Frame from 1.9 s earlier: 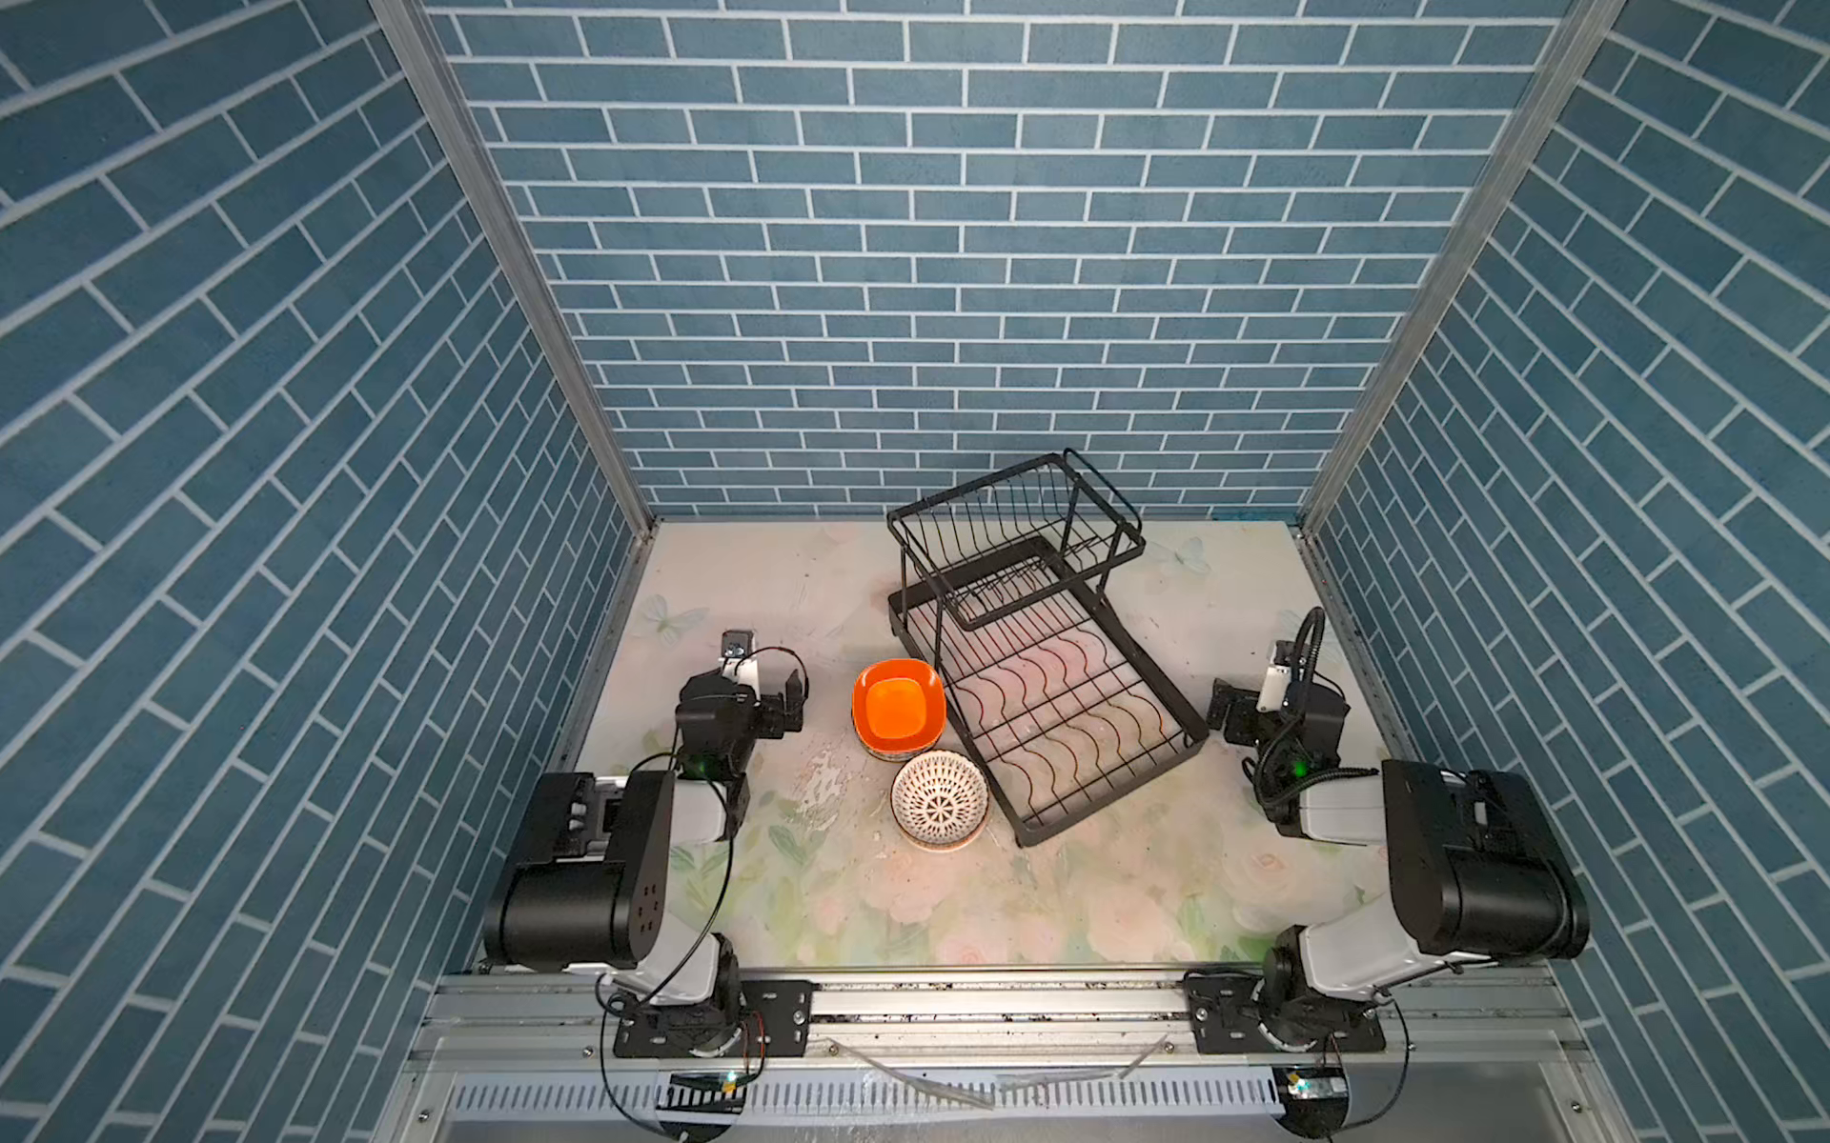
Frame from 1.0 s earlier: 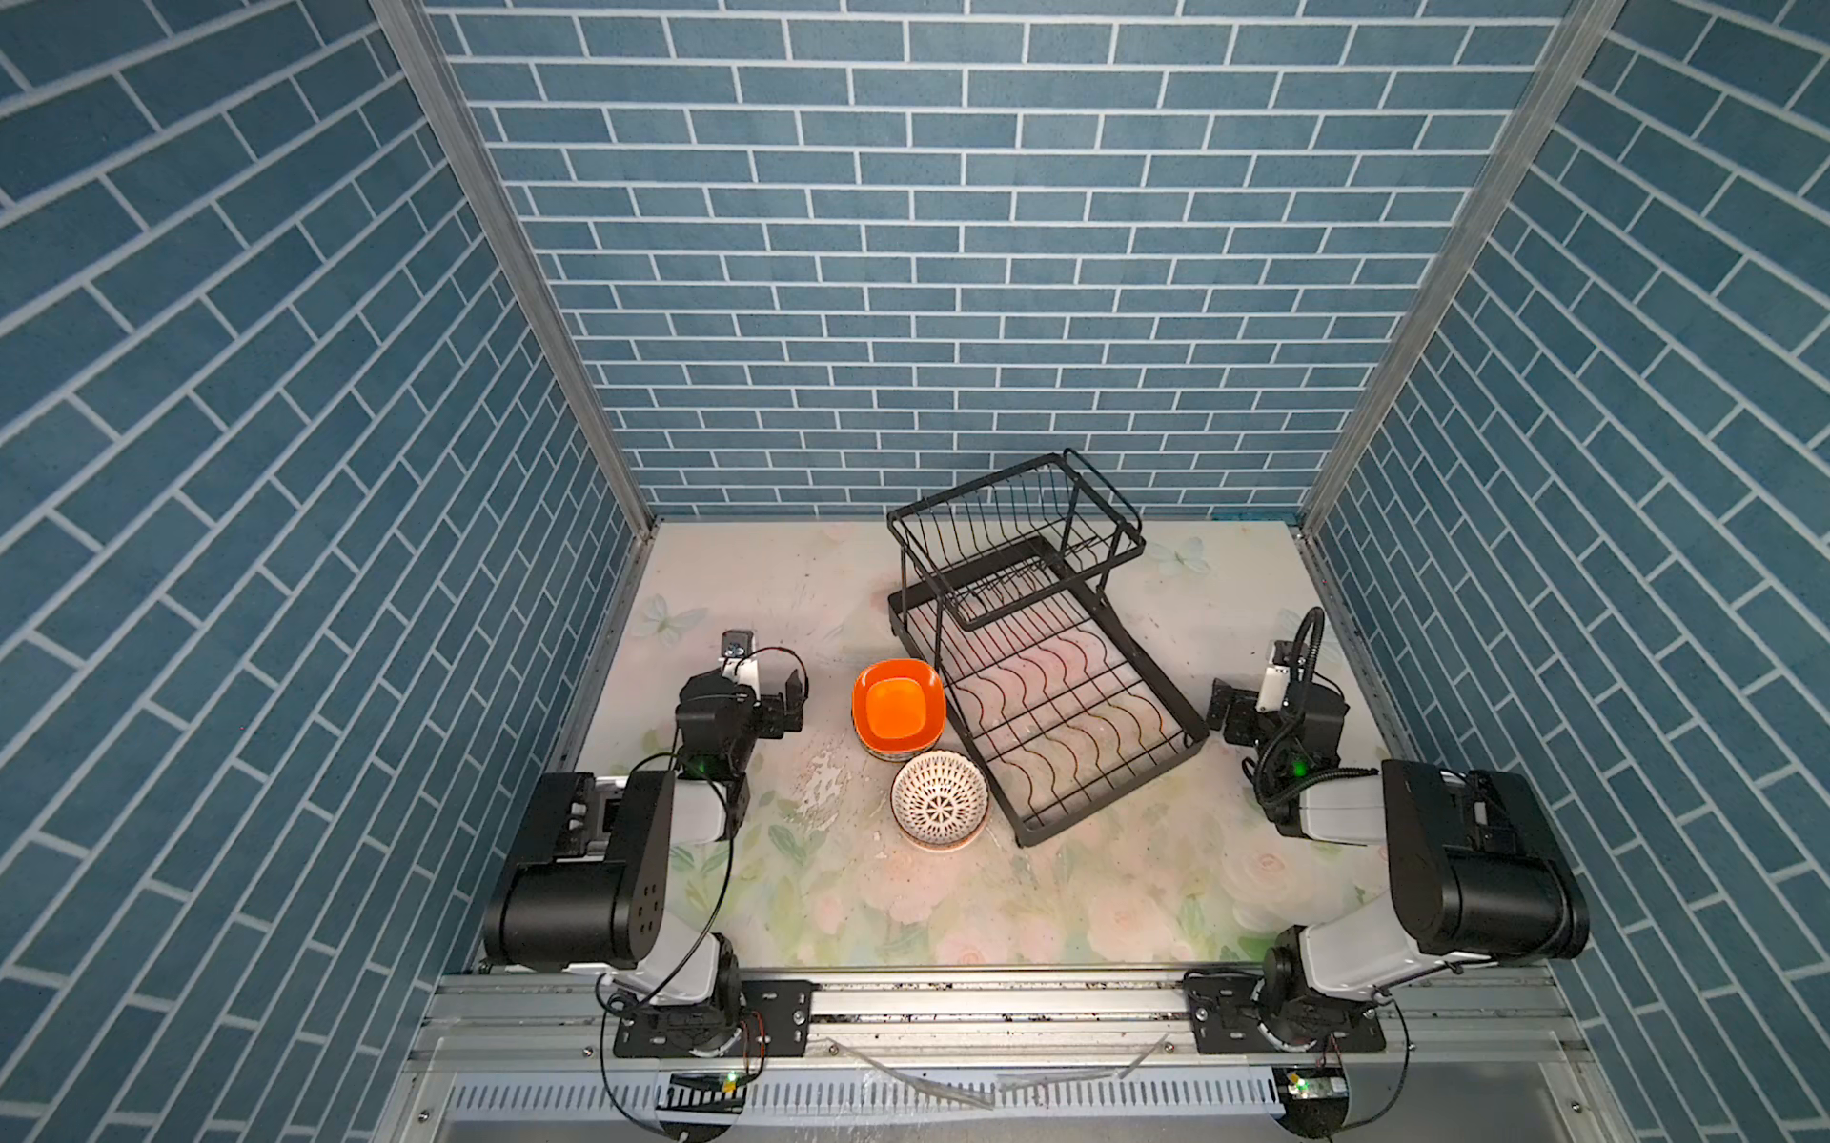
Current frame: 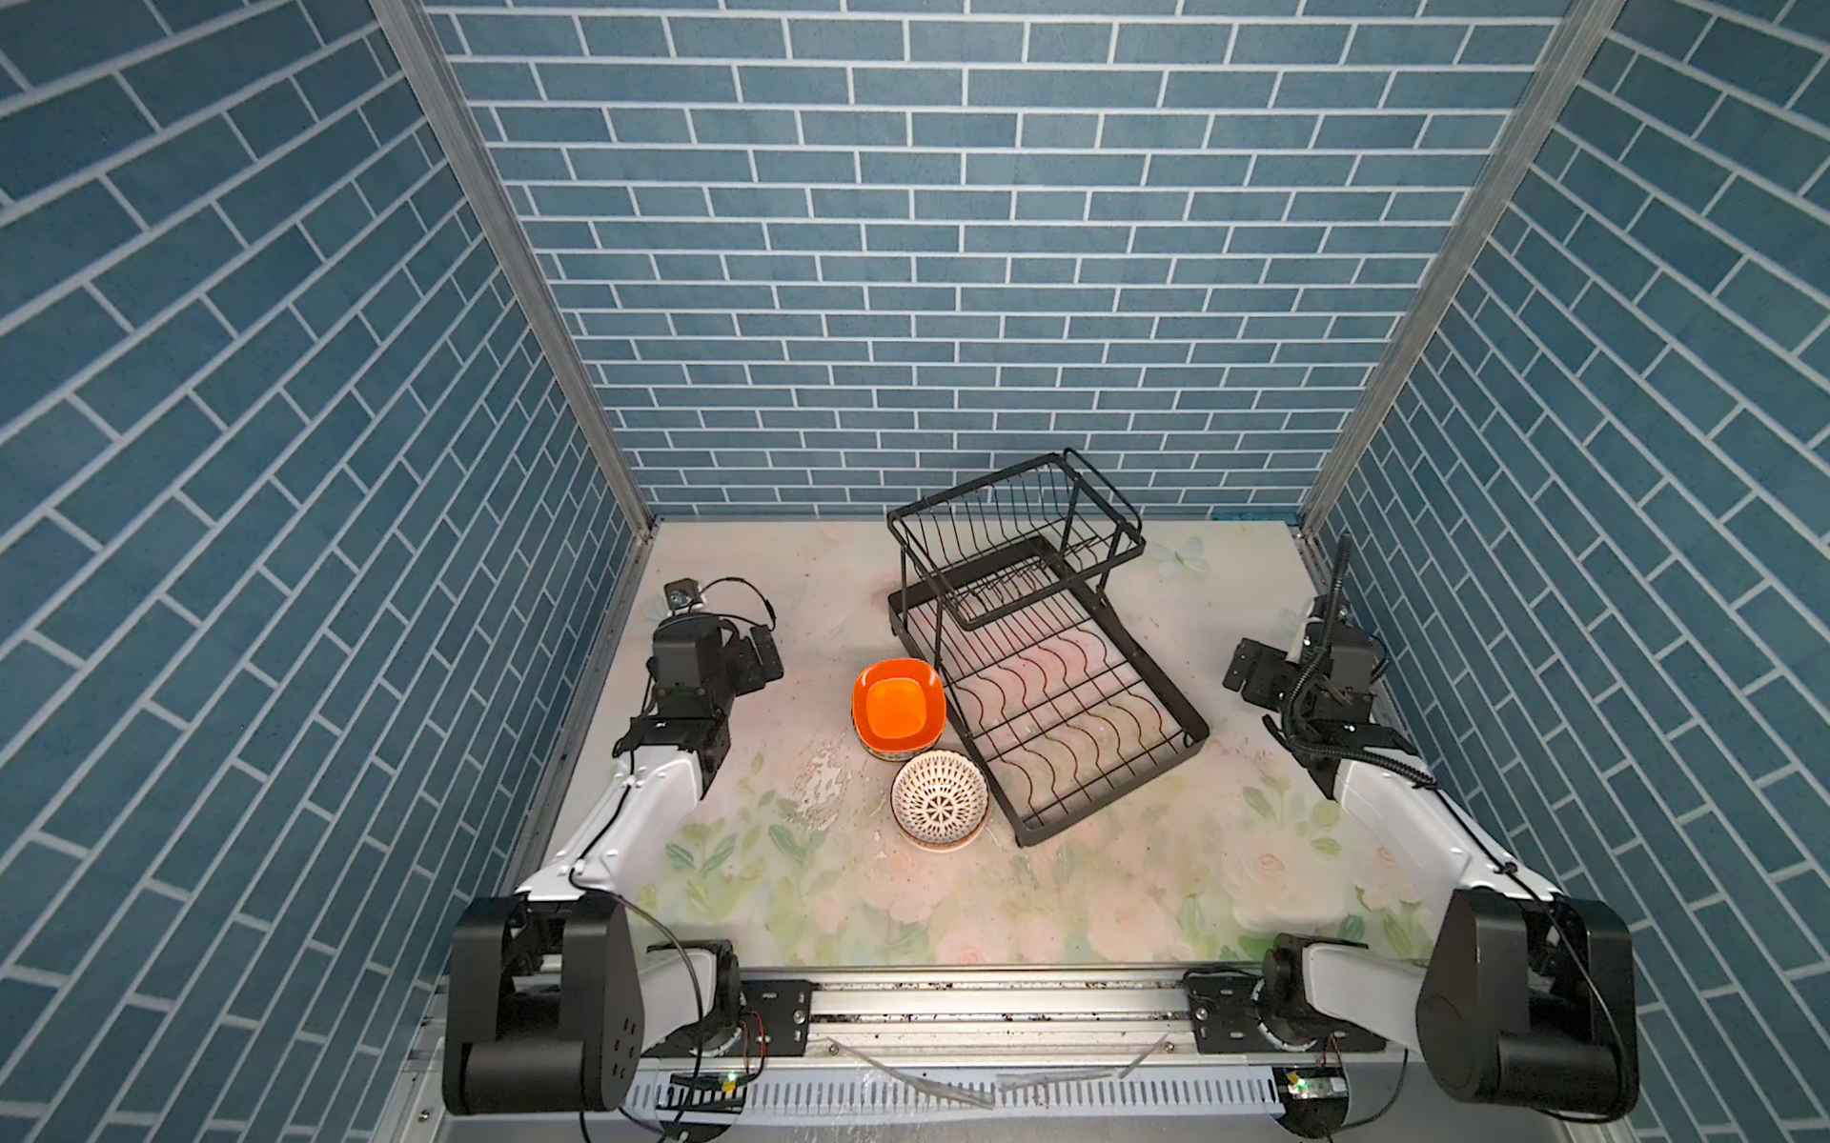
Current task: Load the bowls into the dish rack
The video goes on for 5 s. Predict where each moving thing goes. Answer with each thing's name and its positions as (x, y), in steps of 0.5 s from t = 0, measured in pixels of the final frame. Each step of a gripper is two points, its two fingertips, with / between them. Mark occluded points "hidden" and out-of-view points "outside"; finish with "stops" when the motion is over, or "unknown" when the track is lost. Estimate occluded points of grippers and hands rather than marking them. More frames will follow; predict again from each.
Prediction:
orange plastic bowl: (898, 706) (898, 706) (898, 706) (898, 706) (899, 706) (902, 708) (922, 712) (966, 714) (987, 711) stops
robot's left gripper: (691, 652)/(763, 632) (744, 710)/(818, 691) (789, 723)/(863, 718) (824, 712)/(867, 711) (854, 708)/(862, 707) (858, 705)/(861, 705) (882, 704)/(885, 704) (936, 702)/(939, 702) (966, 704)/(968, 704) stops
robot's right gripper: (1239, 651)/(1306, 674) (1187, 686)/(1250, 708) (1168, 710)/(1222, 729) (1172, 713)/(1206, 725) (1170, 710)/(1201, 721) (1162, 703)/(1192, 714) (1111, 687)/(1143, 694) (1084, 698)/(1117, 698) (1060, 715)/(1086, 704) (1023, 732)/(1044, 713) (1012, 727)/(1033, 711)

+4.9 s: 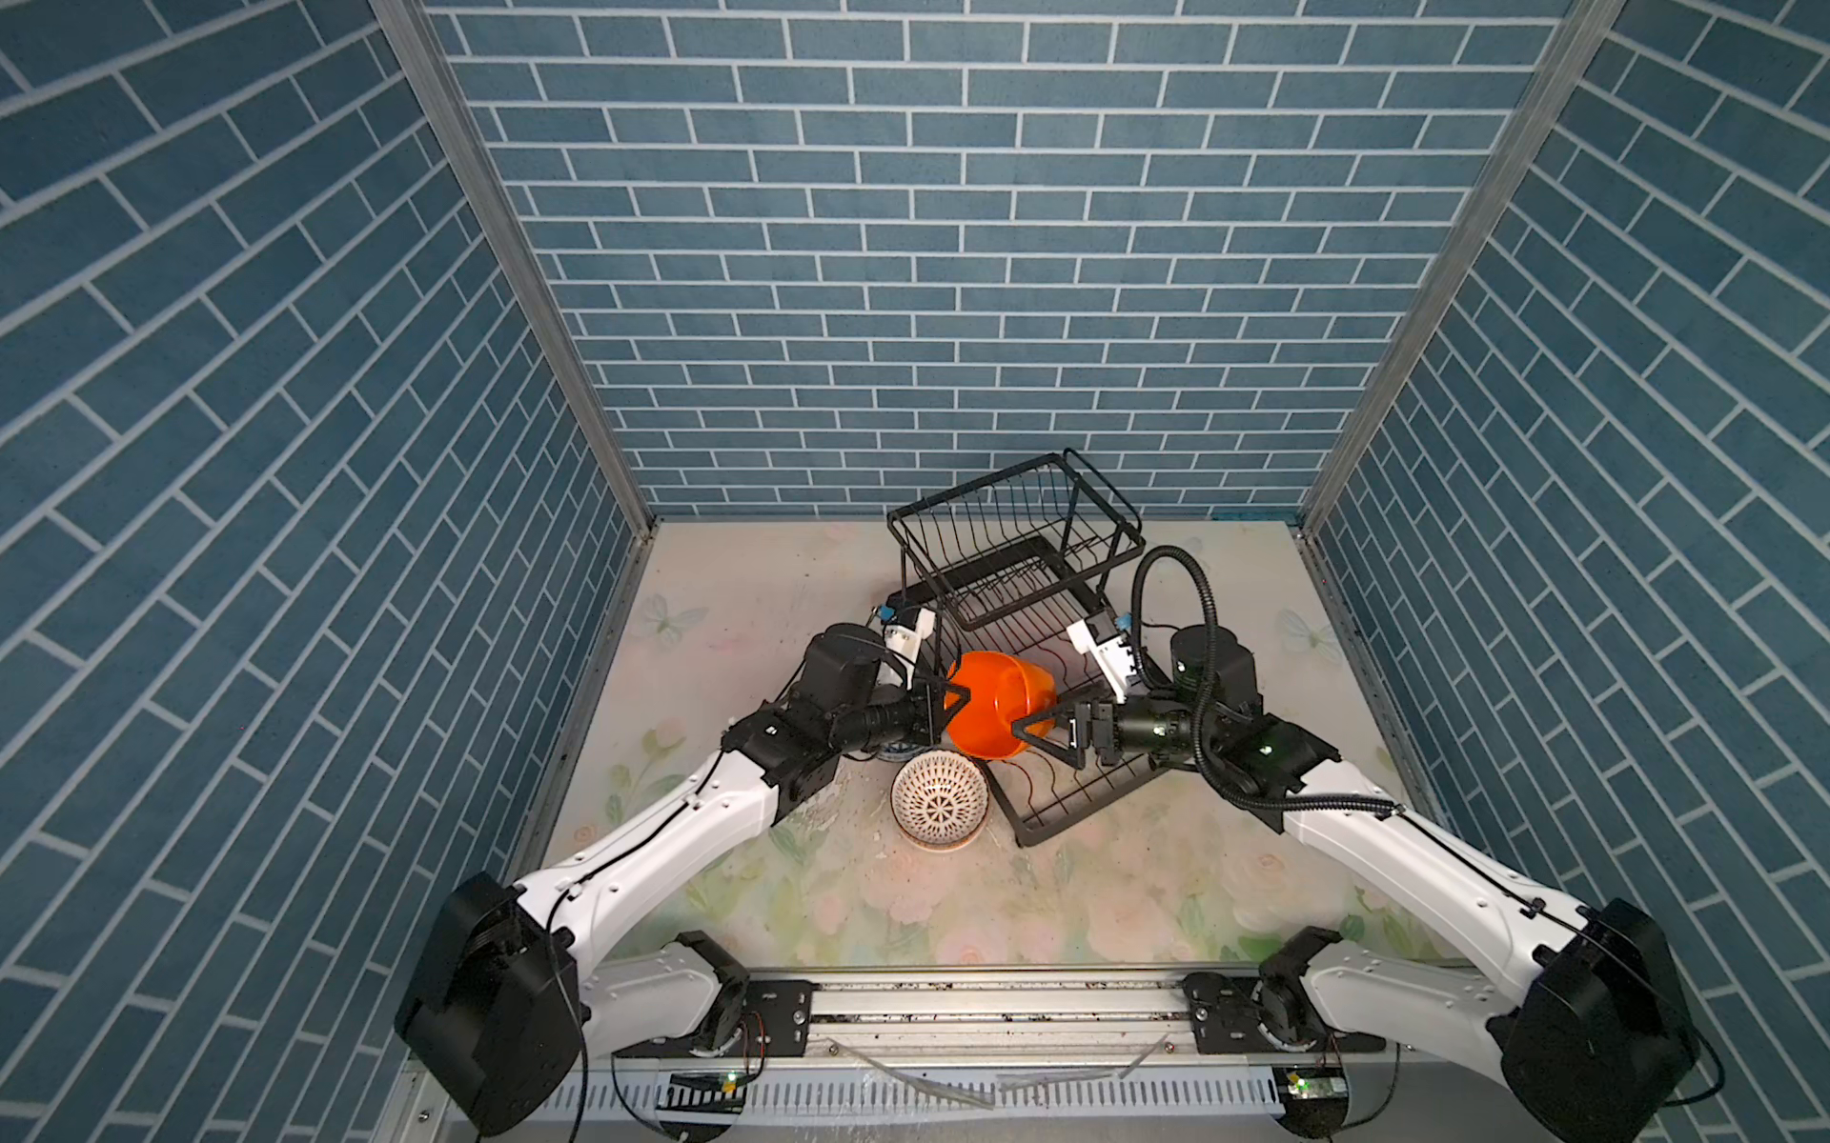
orange plastic bowl: (998, 706) (990, 706) (988, 704) (989, 703) (991, 702) (989, 700) (989, 698) (990, 697) (996, 695) (1033, 687) (1058, 678)
robot's left gripper: (968, 695)/(971, 695) (966, 692)/(977, 693) (965, 690)/(987, 693) (965, 690)/(988, 694) (970, 692)/(974, 692) (973, 691)/(975, 691) (971, 689)/(982, 690) (969, 692)/(996, 695) (967, 690)/(1003, 695) (962, 690)/(1005, 698) (929, 681)/(983, 696)
robot's right gripper: (1013, 728)/(1034, 712) (1010, 727)/(1030, 710) (1009, 727)/(1029, 709) (1010, 723)/(1033, 705) (1013, 722)/(1036, 703) (1001, 712)/(1026, 692) (998, 706)/(1023, 687) (1002, 701)/(1028, 684) (1005, 696)/(1035, 679) (1029, 697)/(1070, 678) (1049, 693)/(1097, 669)

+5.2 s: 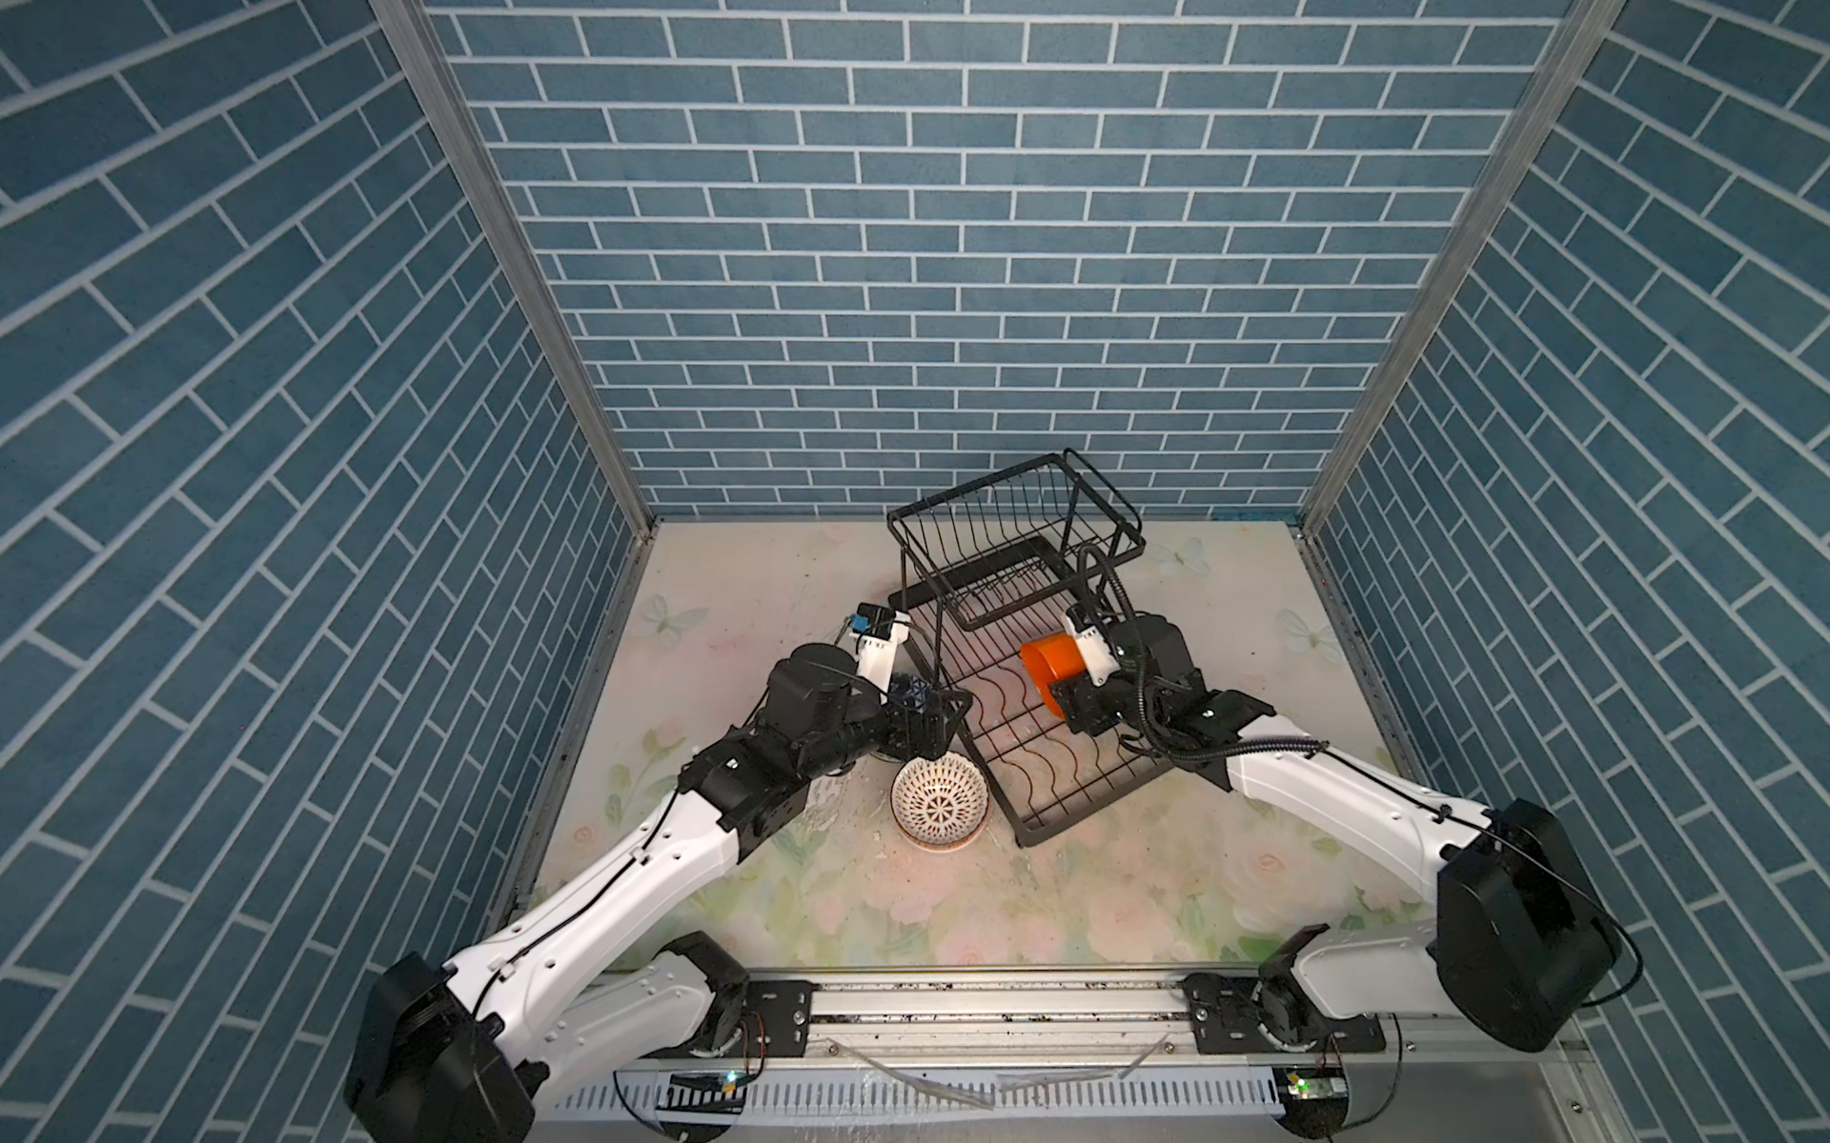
orange plastic bowl: (1064, 674) (1055, 643) (1043, 626) (1032, 626) (1021, 629) (1012, 632) (1010, 634) (1009, 638) (1009, 642) (1003, 634) (994, 618)
robot's right gripper: (1051, 687)/(1099, 659) (1043, 664)/(1086, 627) (1032, 654)/(1066, 613) (1020, 654)/(1045, 613) (1013, 660)/(1038, 613) (1014, 670)/(1040, 617) (1015, 683)/(1043, 627) (1015, 689)/(1046, 633) (1019, 691)/(1060, 641) (1027, 668)/(1071, 624) (1019, 647)/(1065, 608)

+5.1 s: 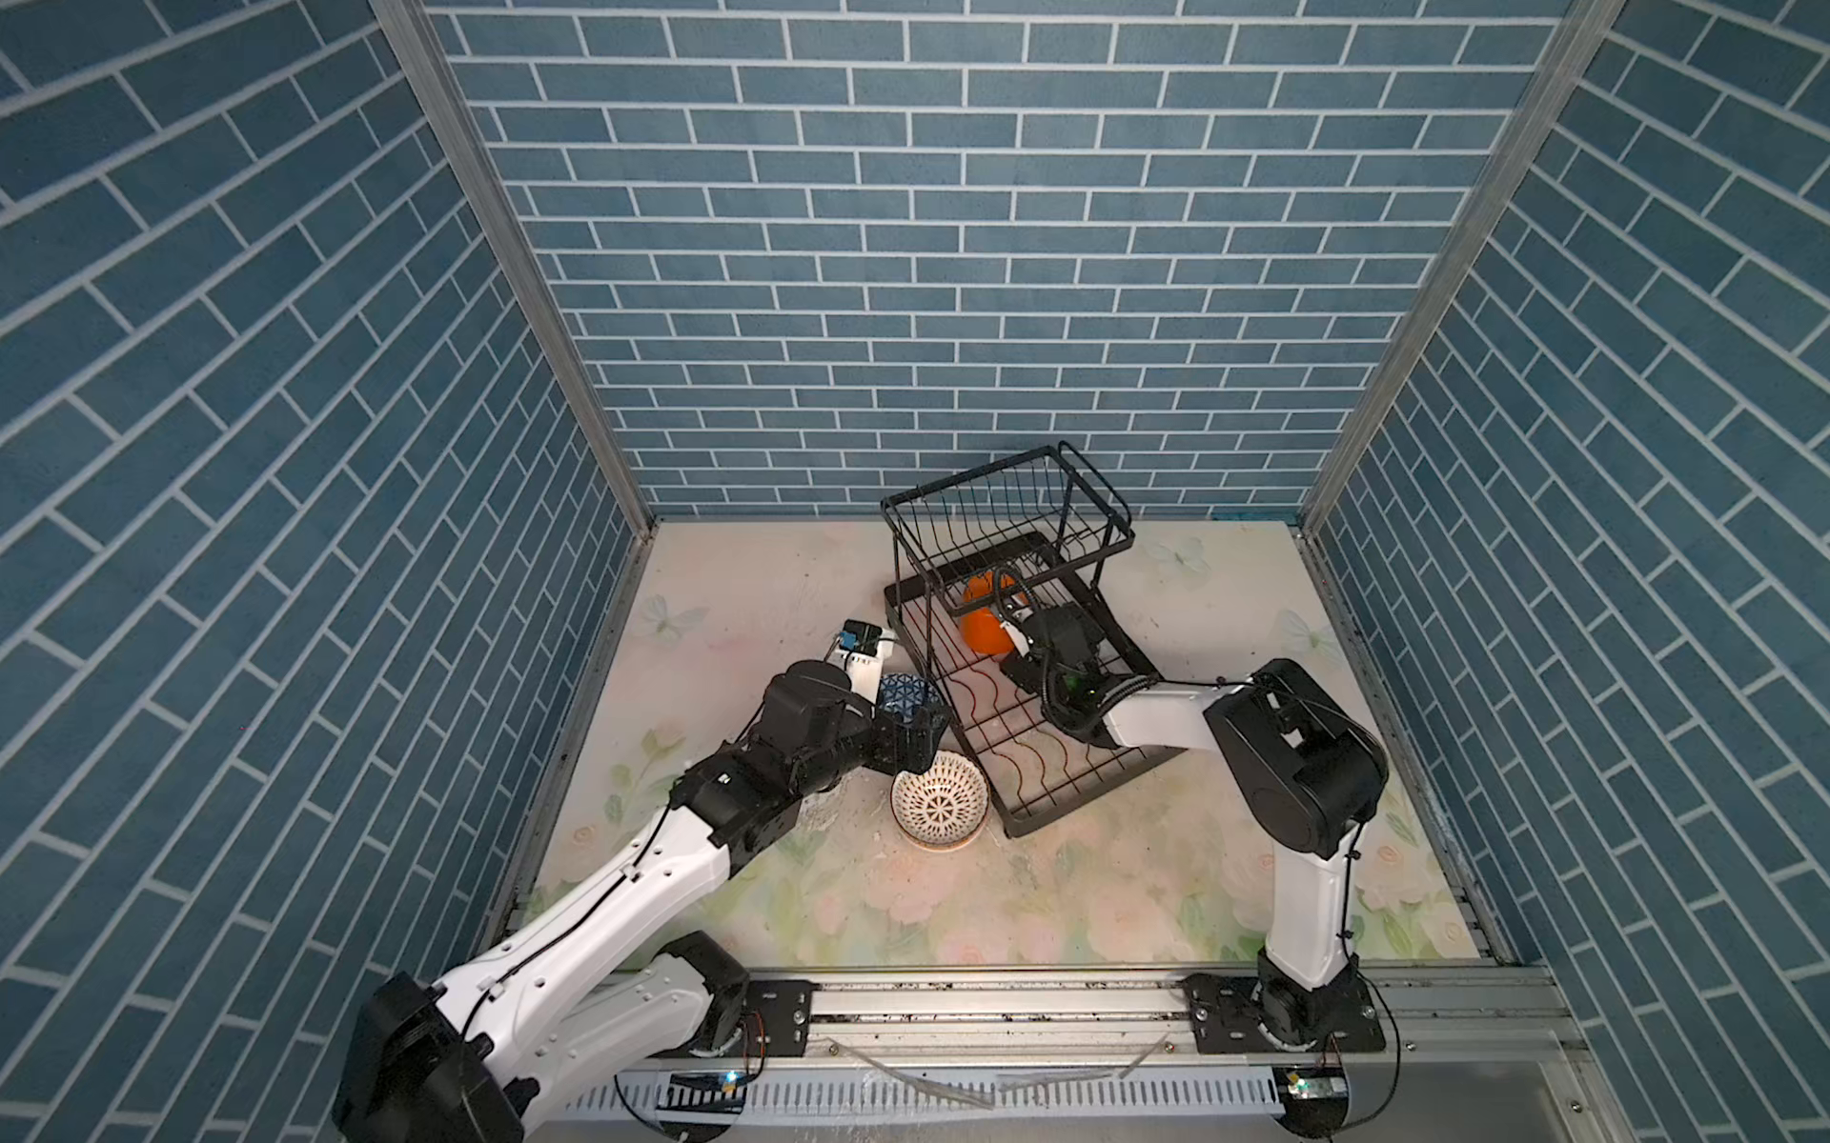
robot's left gripper: (887, 696)/(951, 713) (885, 696)/(949, 713) (879, 698)/(945, 712) (862, 716)/(930, 724) (854, 772)/(908, 772) (869, 794)/(902, 793) (891, 789)/(906, 789) (901, 790)/(904, 790) (901, 786)/(904, 786) (909, 773)/(912, 773) (909, 772)/(913, 772)
robot's right gripper: (1021, 646)/(1067, 608) (1021, 642)/(1070, 605) (1039, 671)/(1087, 629) (1059, 688)/(1114, 656) (1072, 702)/(1122, 692) (1074, 706)/(1112, 700) (1075, 704)/(1111, 697) (1075, 704)/(1112, 697) (1067, 706)/(1103, 699) (1028, 710)/(1058, 701) (988, 741)/(1016, 727)

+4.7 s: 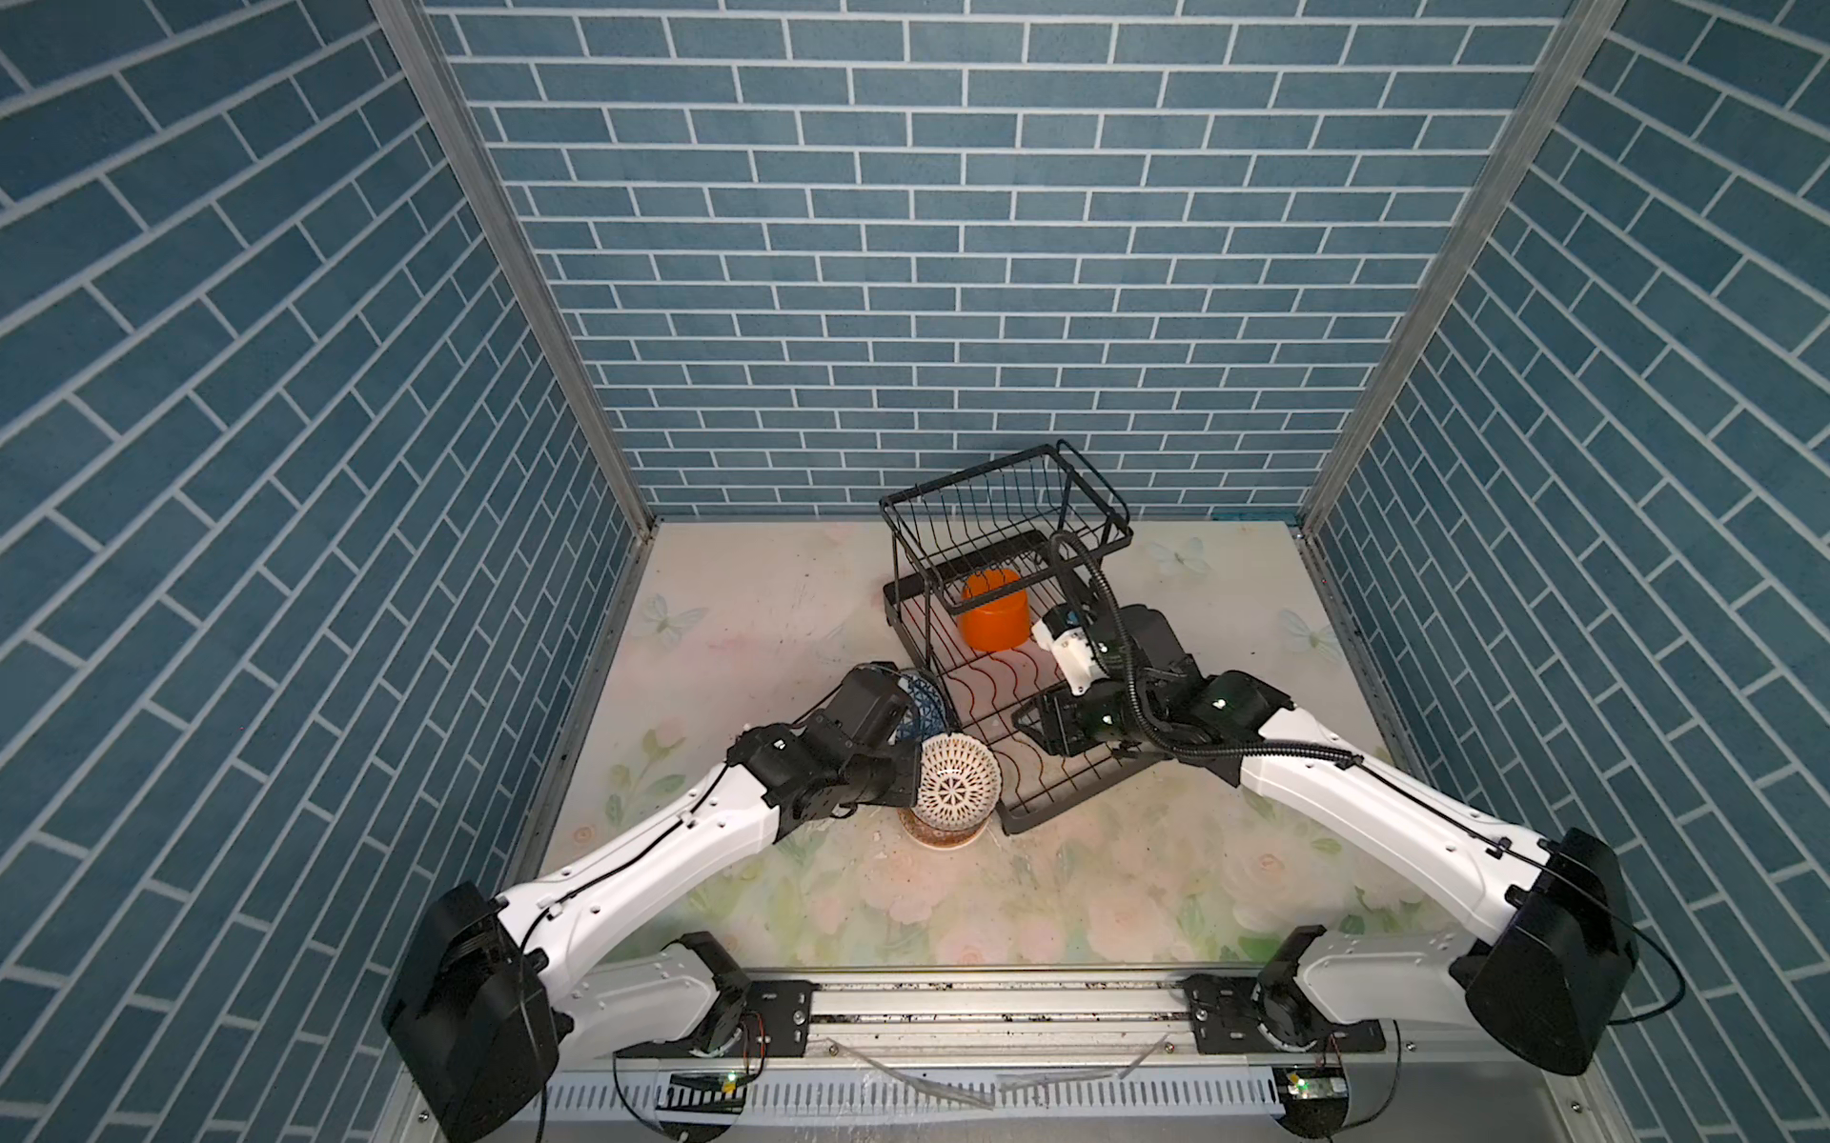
white lattice-patterned bowl: (955, 780) (955, 777) (955, 777) (951, 775) (963, 749) (1017, 713) (1057, 683) (1062, 658) (1060, 638) (1059, 627) (1061, 619)
robot's left gripper: (909, 772)/(913, 772) (909, 769)/(912, 770) (908, 771)/(912, 771) (908, 768)/(911, 769) (877, 745)/(936, 750) (875, 731)/(945, 737) stops
robot's right gripper: (1013, 721)/(1041, 710) (984, 758)/(1010, 744) (981, 760)/(994, 752) (981, 755)/(985, 753) (986, 733)/(991, 731) (1054, 681)/(1058, 679) (1105, 663)/(1109, 661) (1098, 639)/(1101, 636) (1096, 618)/(1100, 616) stops

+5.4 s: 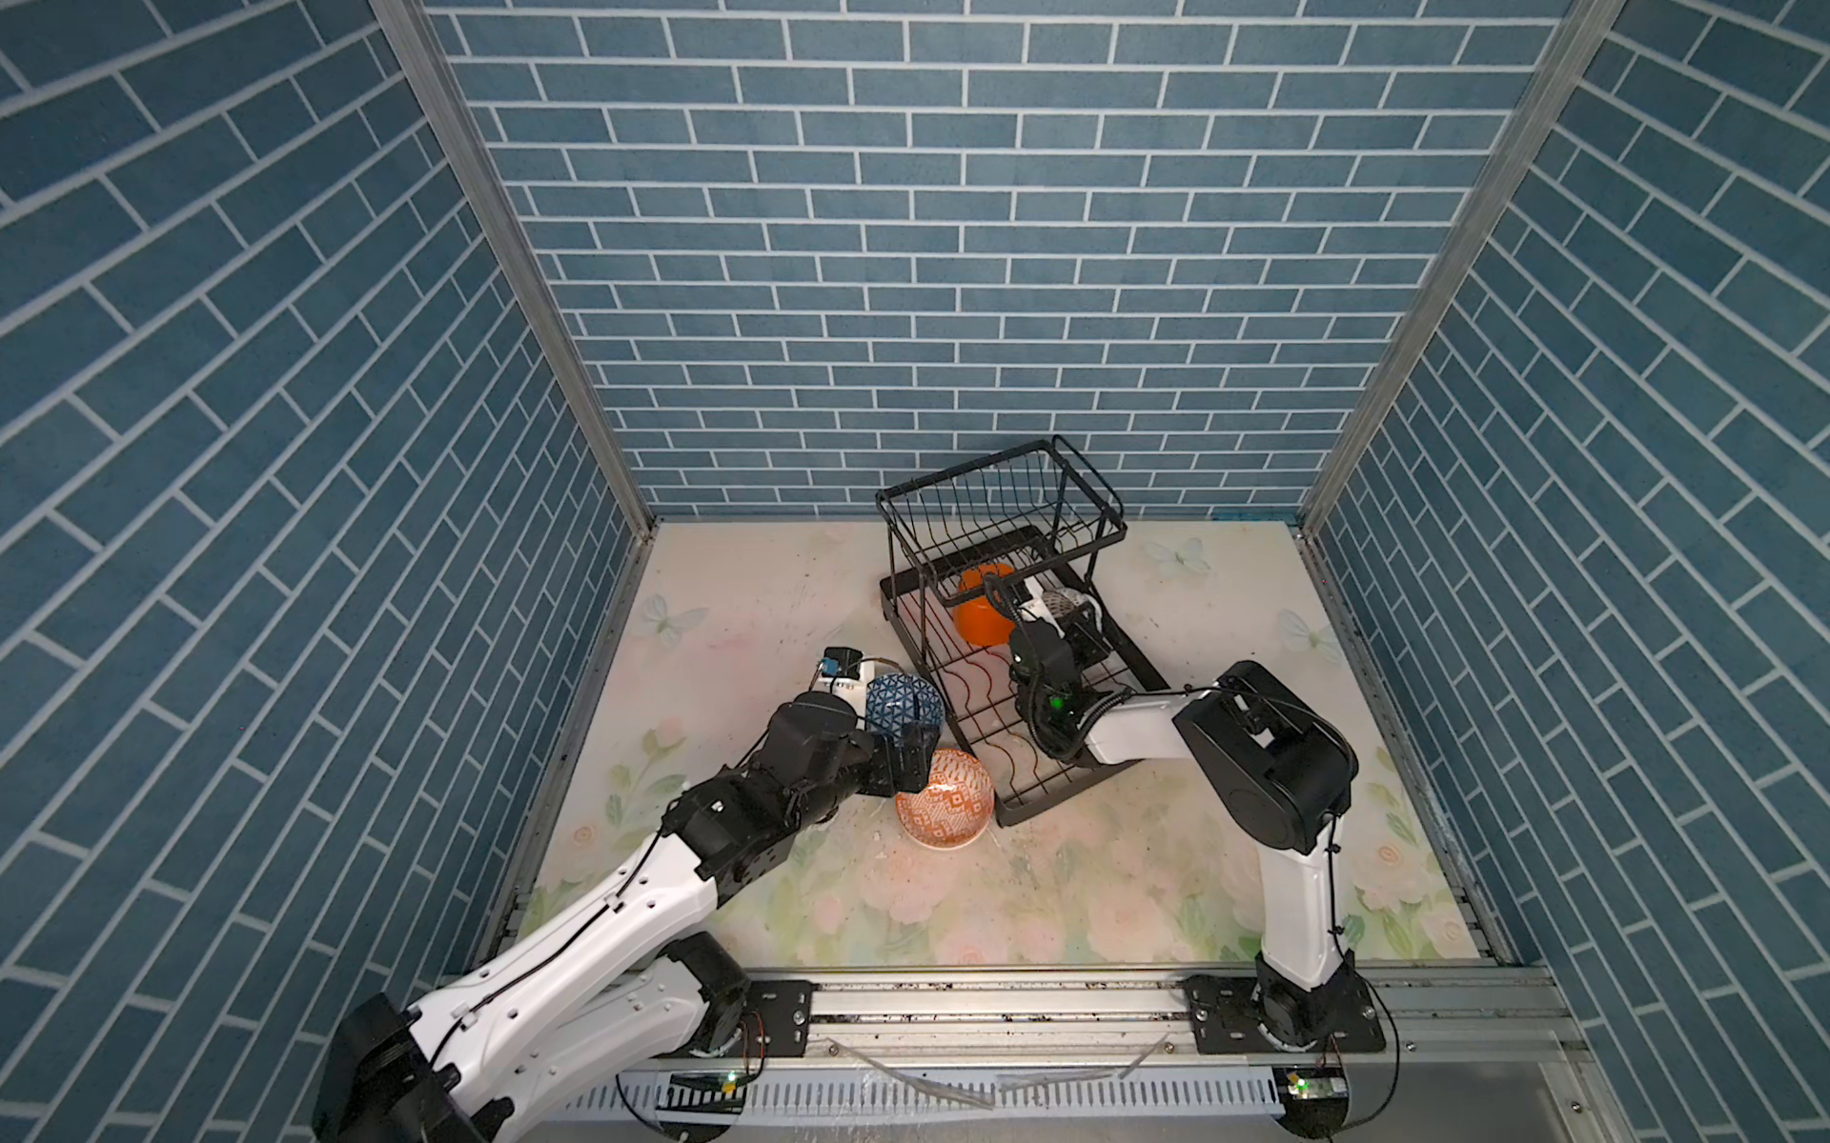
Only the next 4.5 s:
robot's left gripper: (868, 725)/(937, 731) (868, 725)/(937, 731) (868, 725)/(937, 730) (868, 727)/(937, 732) (863, 728)/(933, 732) (858, 738)/(930, 740) (860, 766)/(922, 765) (874, 788)/(916, 786) (889, 796)/(910, 795) (899, 788)/(906, 788)
robot's right gripper: (1086, 608)/(1089, 606) (1078, 611)/(1081, 609) (1058, 631)/(1078, 616) (1050, 630)/(1094, 601) (1064, 640)/(1116, 613) (1076, 666)/(1140, 645) (1066, 703)/(1131, 688) (1061, 719)/(1120, 706) stops

